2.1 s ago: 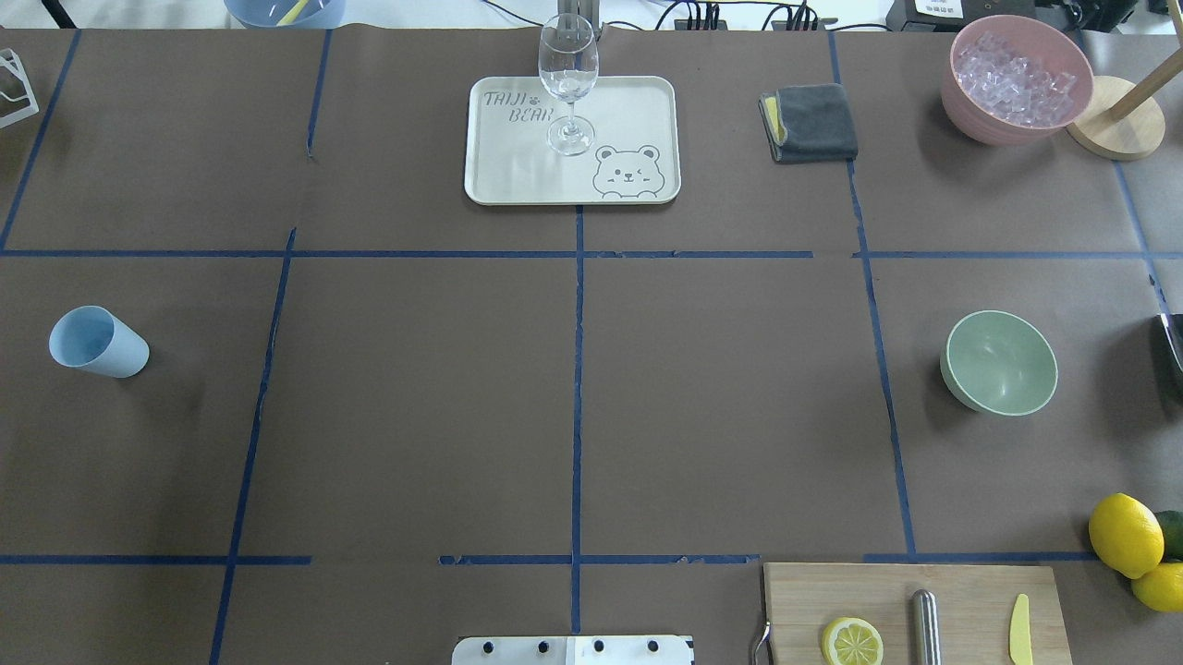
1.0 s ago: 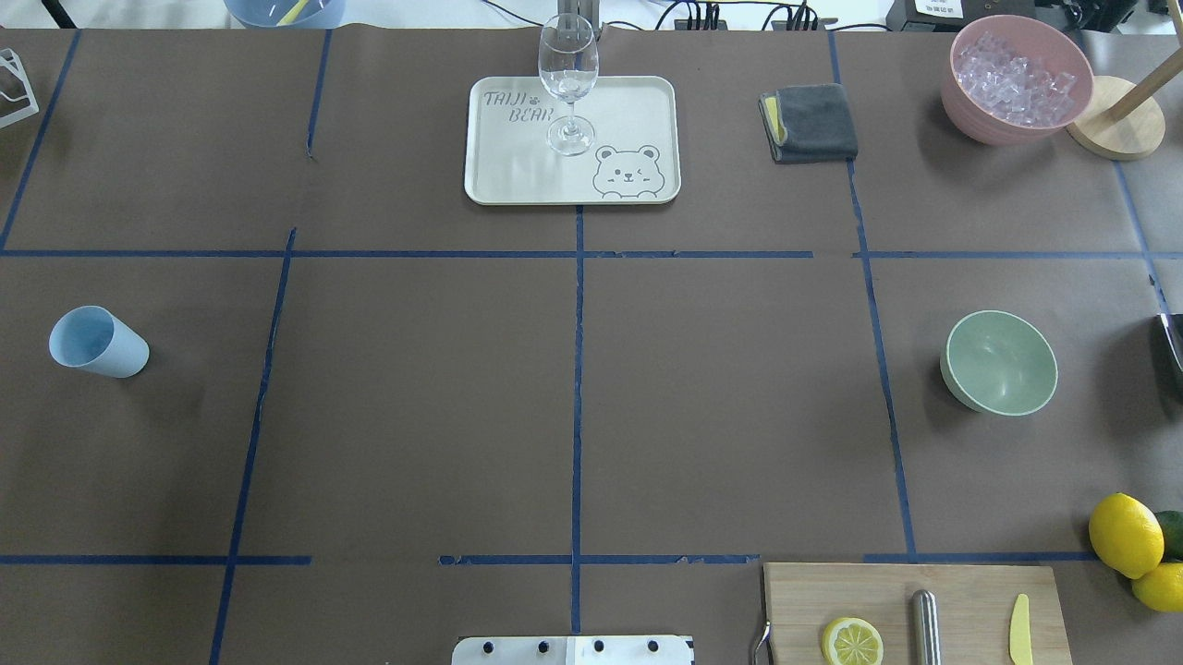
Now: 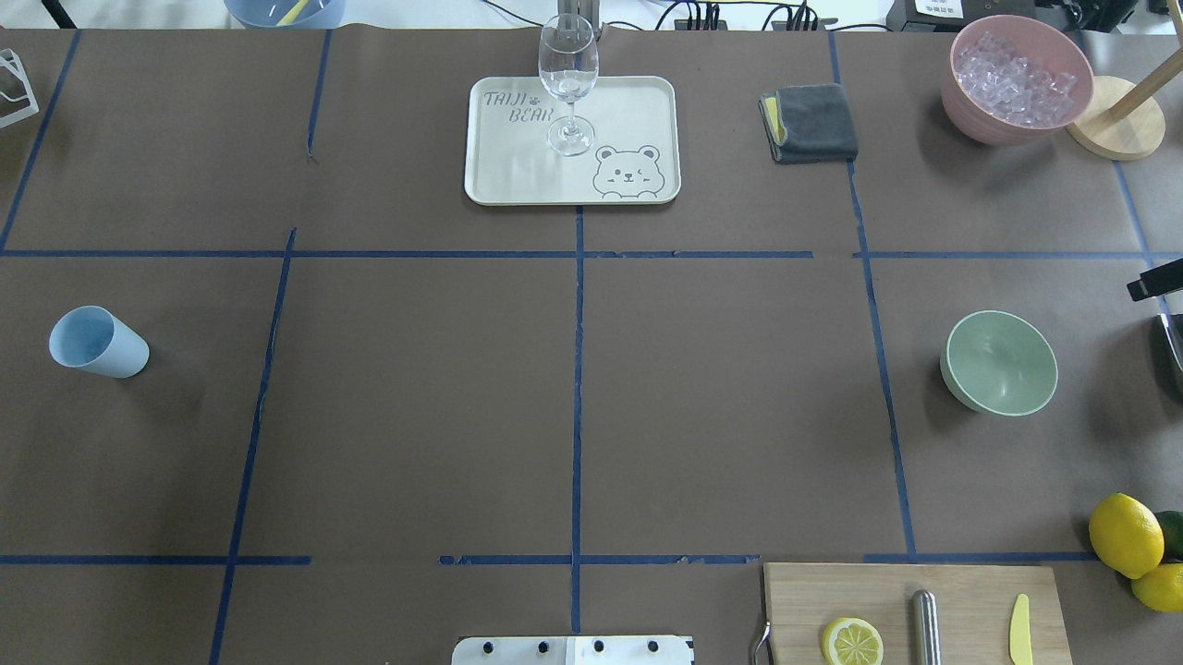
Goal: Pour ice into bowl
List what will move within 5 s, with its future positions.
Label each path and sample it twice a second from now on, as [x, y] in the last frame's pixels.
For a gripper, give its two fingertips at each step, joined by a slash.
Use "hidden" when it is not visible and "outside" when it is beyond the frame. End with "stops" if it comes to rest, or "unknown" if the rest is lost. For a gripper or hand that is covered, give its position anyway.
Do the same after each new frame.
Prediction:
green bowl: [998, 364] [998, 364] [998, 364] [998, 364] [946, 347] [839, 306] [716, 292] [577, 308] [507, 330] [492, 344] [494, 345]
robot's right gripper: [1137, 291]/outside [1038, 333]/[1102, 326] [1022, 359]/[1080, 354] [1027, 367]/[1059, 363] [1020, 347]/[1023, 347] [923, 295]/[926, 295] [766, 300]/[769, 301] [633, 325]/[636, 326] [550, 337]/[553, 338] [544, 355]/[549, 357] [534, 310]/[584, 321]

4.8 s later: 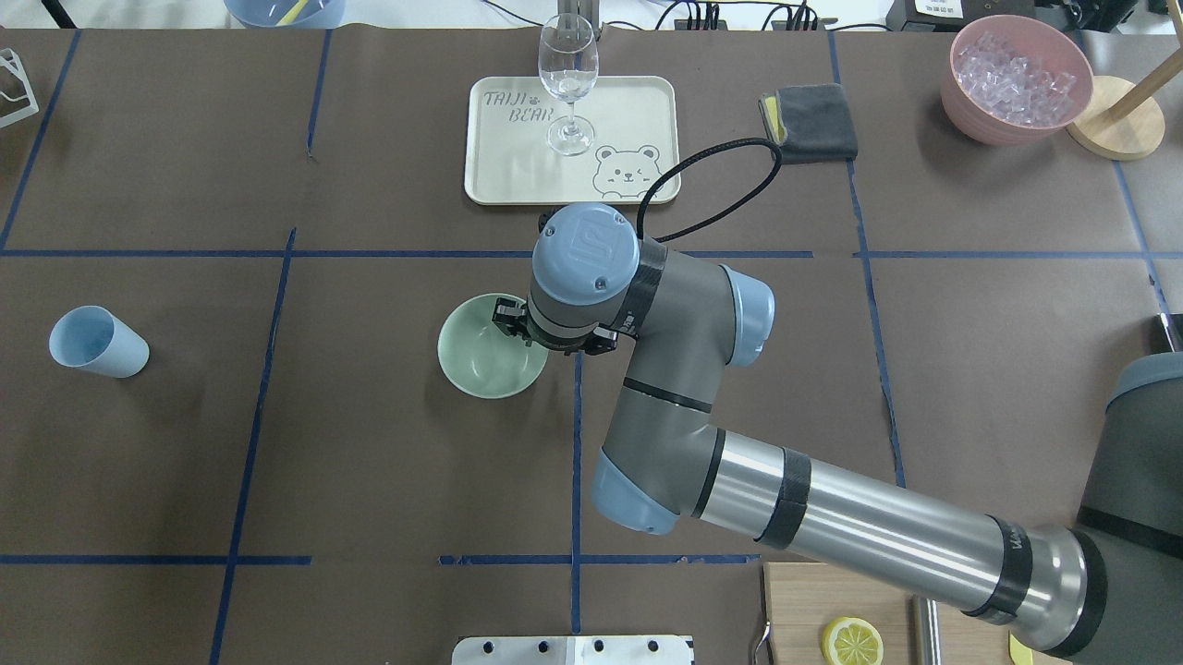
robot's left gripper: outside outside outside outside outside outside outside outside/[11, 214] outside/[46, 277] outside/[72, 319] [11, 331]/[85, 341]
robot's right gripper: [534, 338]/[566, 345] [587, 240]/[658, 252] [818, 199]/[891, 195] [1098, 209]/[1166, 185] outside outside outside outside outside stops

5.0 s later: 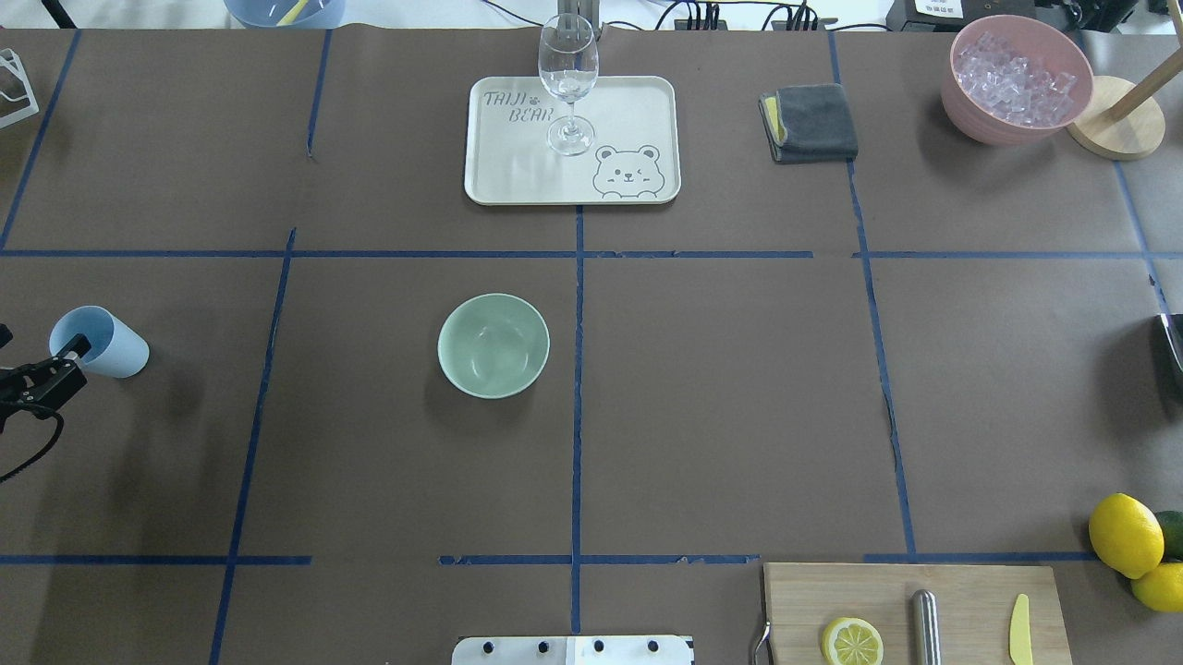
light blue cup: [98, 342] [99, 342] [102, 342] [100, 340] [100, 340] [100, 340] [101, 335] [105, 326] [118, 316] [158, 288] [248, 263]
robot's left gripper: [9, 330]/[83, 340] [41, 342]/[113, 353] [75, 345]/[145, 355] [72, 348]/[142, 357] [69, 348]/[139, 357] [75, 343]/[144, 352] [81, 330]/[149, 337] [101, 323]/[161, 329] [120, 313]/[167, 320] [156, 276]/[205, 297] [248, 242]/[293, 275]

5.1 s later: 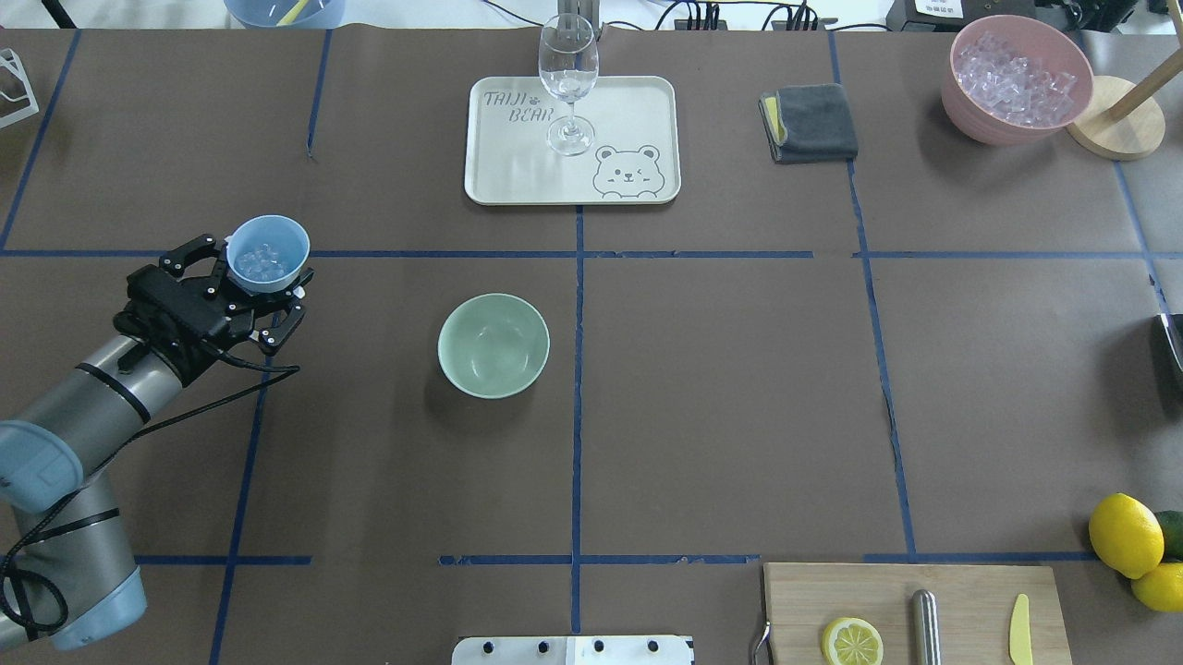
light blue cup: [268, 259] [324, 271] [379, 283] [427, 298] [437, 303] [426, 291] [417, 280] [419, 276] [427, 270] [389, 248] [304, 243]
ice cubes: [264, 260] hidden hidden hidden hidden [495, 347] [501, 355] stops
robot's left gripper: [266, 237]/[310, 272] [325, 226]/[364, 263] [378, 228]/[406, 270] [420, 258]/[432, 297] [441, 263]/[436, 298] [432, 251]/[419, 282] [423, 240]/[403, 267] [426, 236]/[406, 262] [423, 225]/[423, 263] [391, 210]/[413, 256] [302, 216]/[340, 256]

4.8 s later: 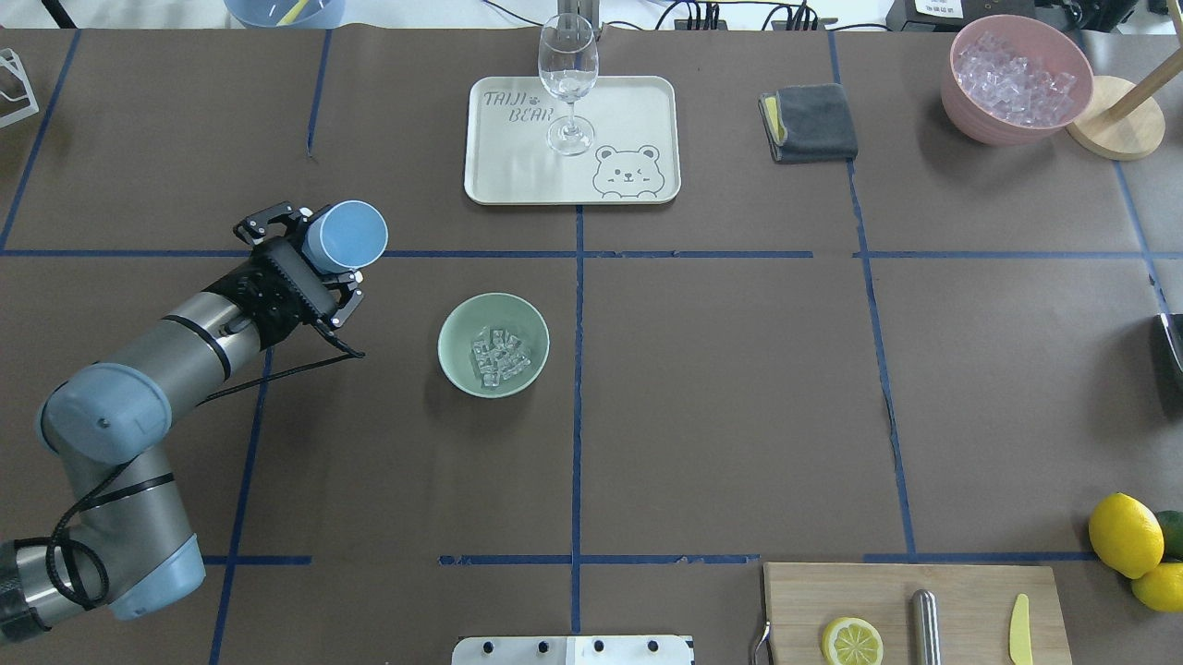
light blue cup: [342, 240] [233, 249] [123, 258] [58, 268] [84, 292] [93, 304] [99, 318] [102, 328] [103, 330] [105, 332] [105, 340]
robot's left gripper: [331, 215]/[365, 258] [249, 233]/[295, 261] [133, 270]/[178, 282] [60, 262]/[110, 268] [92, 290]/[140, 295] [98, 302]/[145, 305] [107, 318]/[154, 322] [106, 322]/[153, 327] [100, 324]/[154, 329] [89, 325]/[155, 331] [81, 317]/[146, 325]

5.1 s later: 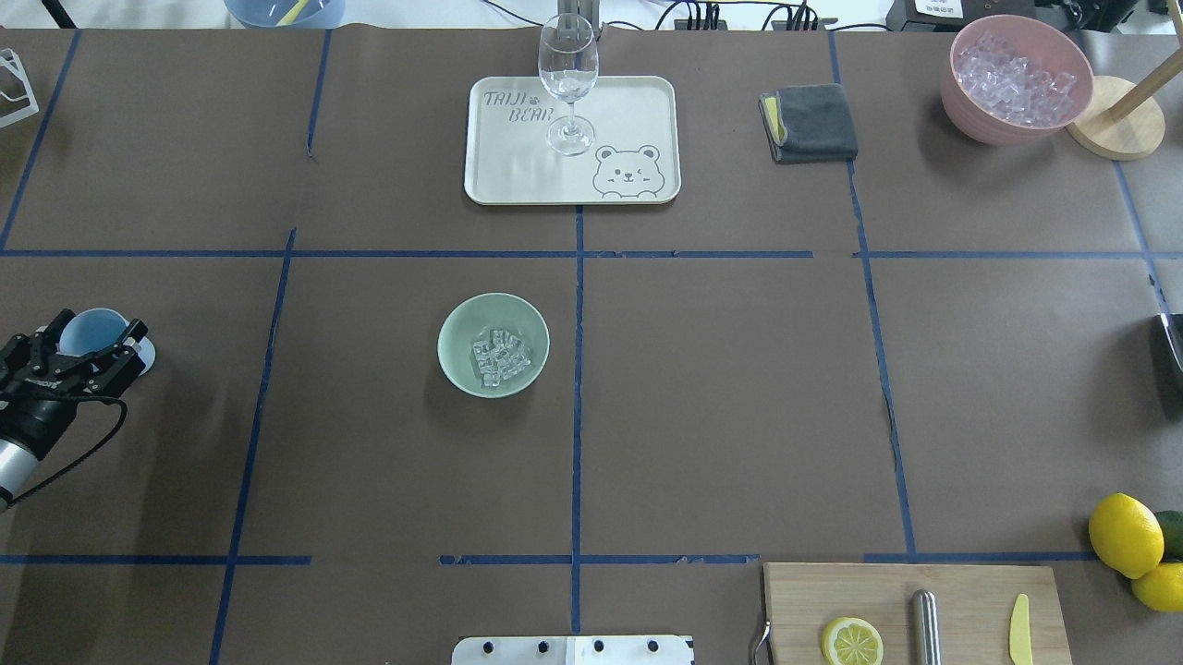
robot's left gripper: [75, 315]/[140, 324] [59, 305]/[126, 318] [37, 254]/[107, 279] outside/[49, 214] outside outside outside outside outside outside outside
robot's right gripper: outside outside outside outside outside outside outside outside [1015, 241]/[1088, 233] [783, 296]/[861, 295] [610, 313]/[688, 318]

